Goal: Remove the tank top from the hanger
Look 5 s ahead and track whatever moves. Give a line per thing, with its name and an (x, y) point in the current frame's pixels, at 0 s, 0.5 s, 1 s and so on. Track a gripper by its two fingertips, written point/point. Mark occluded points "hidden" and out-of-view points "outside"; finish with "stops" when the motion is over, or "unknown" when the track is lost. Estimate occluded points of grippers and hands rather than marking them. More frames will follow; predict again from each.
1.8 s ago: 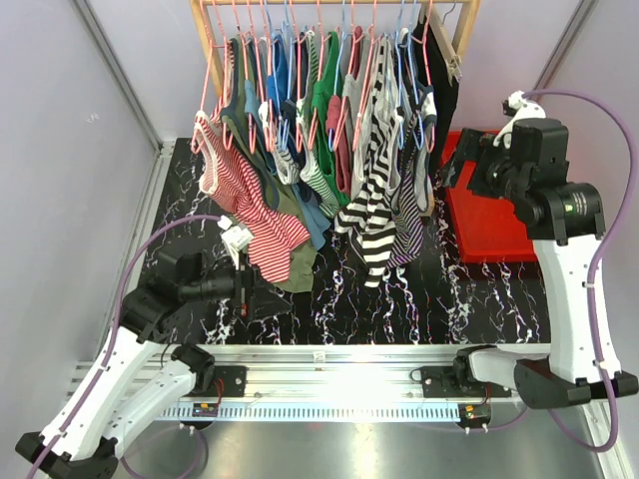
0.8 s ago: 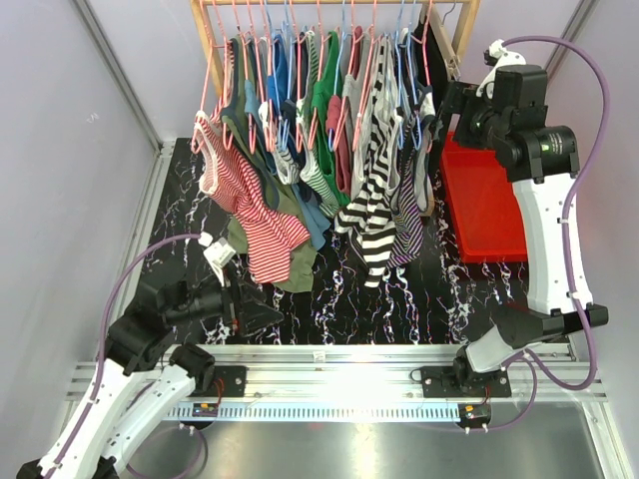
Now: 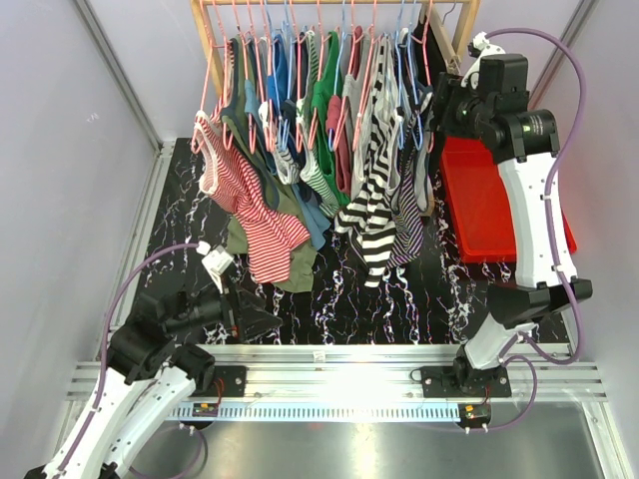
white tank top with navy trim: (420, 130) (420, 130) (421, 125) (421, 120) (431, 123) (441, 153) (442, 186) (437, 190) (434, 193) (439, 206) (453, 233)
pink hanger: (426, 75) (425, 75) (426, 68) (429, 66) (447, 72) (474, 112) (483, 147) (464, 135) (450, 130) (455, 152) (483, 199)
wooden clothes rack with garments: (332, 120) (332, 120) (332, 120) (332, 120) (332, 120) (338, 124) (345, 133) (347, 138) stops
robot's right gripper: (419, 120)/(447, 125) (415, 128)/(435, 129) (424, 133)/(428, 133) (429, 127)/(433, 126) (437, 129)/(442, 129) (459, 202)/(463, 202) (481, 264)/(485, 263) (449, 231)/(453, 231) (455, 188)/(459, 188) (472, 246)/(476, 245) (495, 307)/(498, 304)

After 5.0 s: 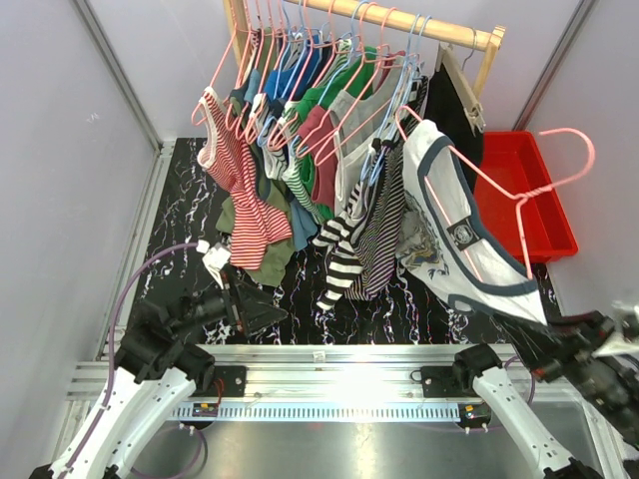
white tank top with navy trim: (454, 236) (400, 284) (368, 285) (360, 281) (357, 282) (345, 291) (343, 303) (347, 316) (351, 324) (347, 323) (356, 329)
pink hanger: (486, 204) (410, 242) (360, 229) (348, 219) (349, 223) (349, 250) (351, 271) (355, 284) (355, 288) (346, 292) (343, 289)
robot's left gripper: (273, 297)/(286, 311) (267, 291)/(282, 307) (242, 263)/(265, 283) (270, 249)/(287, 273) (302, 258)/(303, 258) (239, 256)/(240, 257) (203, 241)/(203, 241) (247, 264)/(248, 264) (260, 290)/(260, 290) (250, 263)/(250, 263) (236, 251)/(265, 256)
robot's right gripper: (497, 311)/(500, 308) (475, 344)/(476, 338) (421, 306)/(422, 303) (412, 298)/(412, 295) (409, 296)/(410, 294) (418, 321)/(419, 319) (423, 350)/(423, 347) (439, 341)/(440, 338) (441, 346)/(442, 342) (435, 358)/(435, 354) (438, 364)/(438, 360)

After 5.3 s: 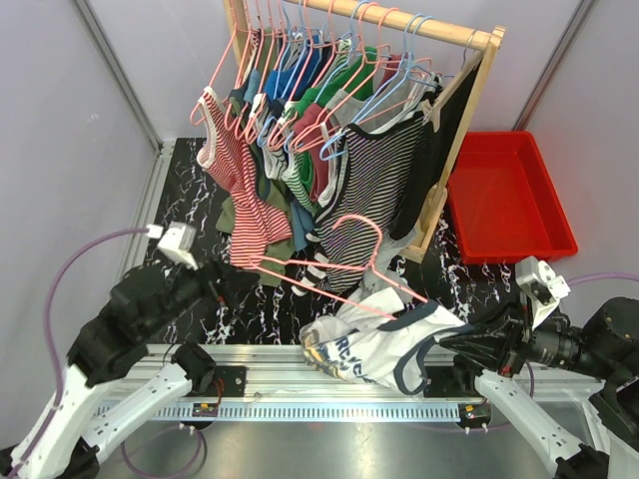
white tank top with navy trim: (379, 342) (376, 333) (362, 343) (360, 346) stops
pink hanger: (350, 276) (347, 253) (313, 297) (301, 314) (304, 311) (307, 311) (301, 311) (299, 303) (302, 311) (288, 309) (274, 302)
robot's left gripper: (229, 267)/(259, 273) (199, 274)/(227, 289) (259, 273)/(272, 312) (289, 267)/(290, 312) (289, 260)/(293, 303) (277, 270)/(284, 313) (304, 261)/(300, 305) (321, 274)/(317, 300) (320, 295)/(320, 296) (302, 294)/(302, 294) (304, 280)/(304, 280)
robot's right gripper: (441, 339)/(441, 336) (424, 310)/(425, 308) (397, 337)/(397, 335) (388, 336)/(388, 334) (390, 334)/(390, 333) (394, 336)/(394, 335) (389, 335)/(389, 334) (384, 330)/(384, 328) (386, 335)/(386, 329) (385, 299)/(412, 290) (384, 292)/(415, 288)

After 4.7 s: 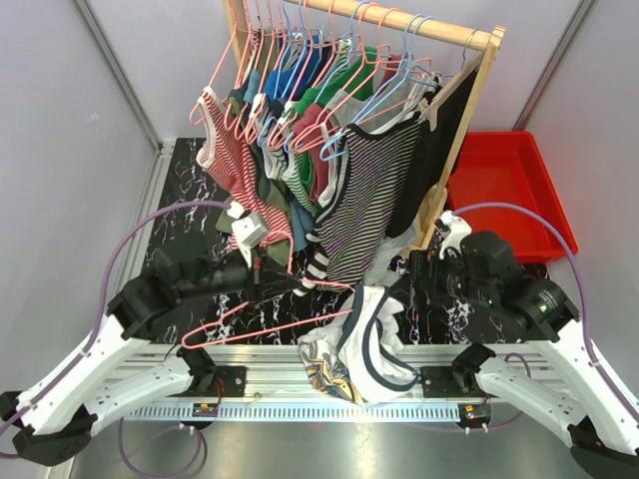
pink hanger: (276, 304) (272, 300) (260, 314) (248, 325) (247, 326) (248, 327) (248, 327) (261, 321) (275, 313) (280, 303) (287, 287)
wooden clothes rack with garments: (347, 138) (347, 138) (347, 138) (347, 138) (347, 137) (345, 130) (339, 119) stops
robot's left gripper: (302, 281)/(302, 282) (295, 275)/(295, 276) (259, 289)/(259, 290) (268, 303)/(268, 304) (266, 305)/(267, 306) (265, 306)/(265, 307) (263, 305)/(263, 306) (276, 298)/(277, 299) (291, 295)/(291, 296) (296, 286)/(296, 287) (308, 276)/(308, 276)
robot's right gripper: (388, 291)/(419, 286) (378, 300)/(404, 295) (385, 293)/(412, 281) (416, 261)/(416, 261) (407, 269)/(408, 269) (414, 245)/(415, 245) (417, 219)/(417, 219) (440, 217)/(440, 217) (397, 279)/(413, 272) (390, 338)/(389, 314) (371, 346)/(372, 334)

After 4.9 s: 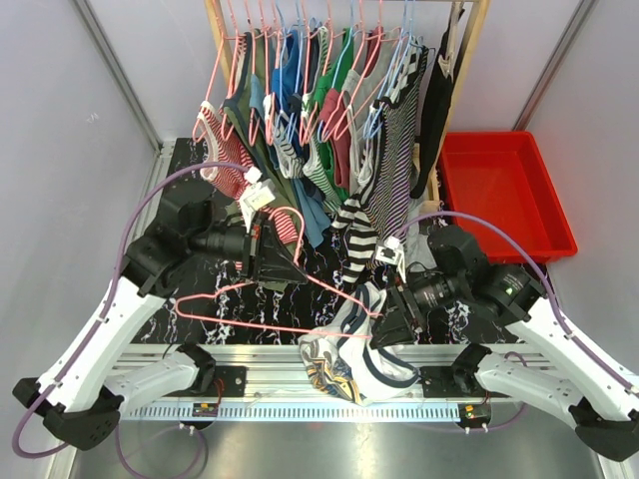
pink hanger: (286, 289) (301, 274) (370, 220) (437, 159) (438, 132) (440, 108) (440, 89) (476, 90) (458, 89) (441, 76) (449, 51)
robot's left gripper: (308, 276)/(308, 277) (310, 267)/(310, 271) (235, 226)/(267, 245) (215, 247)/(248, 262) (215, 252)/(248, 267) (219, 254)/(251, 269) (217, 259)/(249, 275) (222, 259)/(253, 275) stops
robot's right gripper: (371, 345)/(372, 332) (370, 339)/(370, 339) (390, 317)/(390, 317) (461, 246)/(462, 246) (436, 218)/(436, 218) (417, 202)/(418, 202) (417, 187)/(418, 187) (464, 200)/(464, 201) (450, 205)/(451, 205) (440, 187)/(441, 187) (440, 154)/(440, 154)

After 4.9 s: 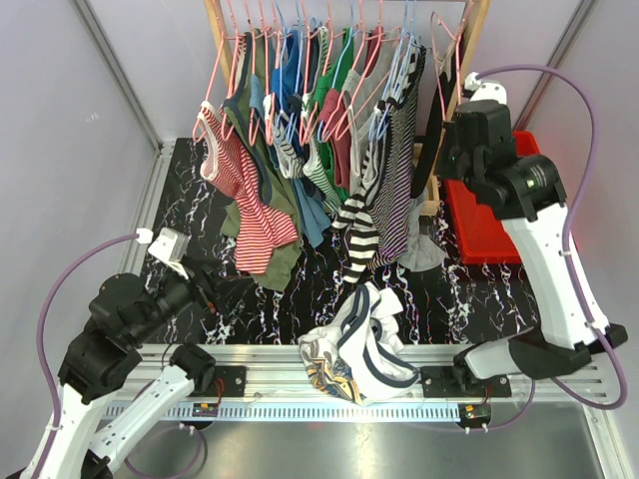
white tank top with navy trim: (359, 348) (359, 348) (359, 348) (359, 348) (359, 348) (359, 348) (356, 349) (376, 325) (476, 248) (517, 169) (497, 177)
pink hanger: (450, 52) (440, 44) (429, 46) (424, 54) (427, 66) stops
robot's left gripper: (222, 261)/(253, 277) (220, 262)/(251, 278) (218, 263)/(249, 280) (216, 264)/(247, 281) (217, 265)/(247, 282) (229, 267)/(258, 282) (233, 269)/(261, 282) (233, 270)/(260, 283) (239, 275)/(265, 290) (239, 277)/(263, 294) (240, 282)/(264, 298)
robot's right gripper: (442, 158)/(443, 158) (427, 137)/(427, 137) (418, 138)/(418, 138) (418, 136)/(419, 136) (410, 180)/(451, 187) (363, 329)/(397, 321) (331, 362)/(367, 354) (361, 338)/(367, 338) (467, 244)/(472, 249) (522, 145)/(525, 151) (498, 168)/(509, 182)

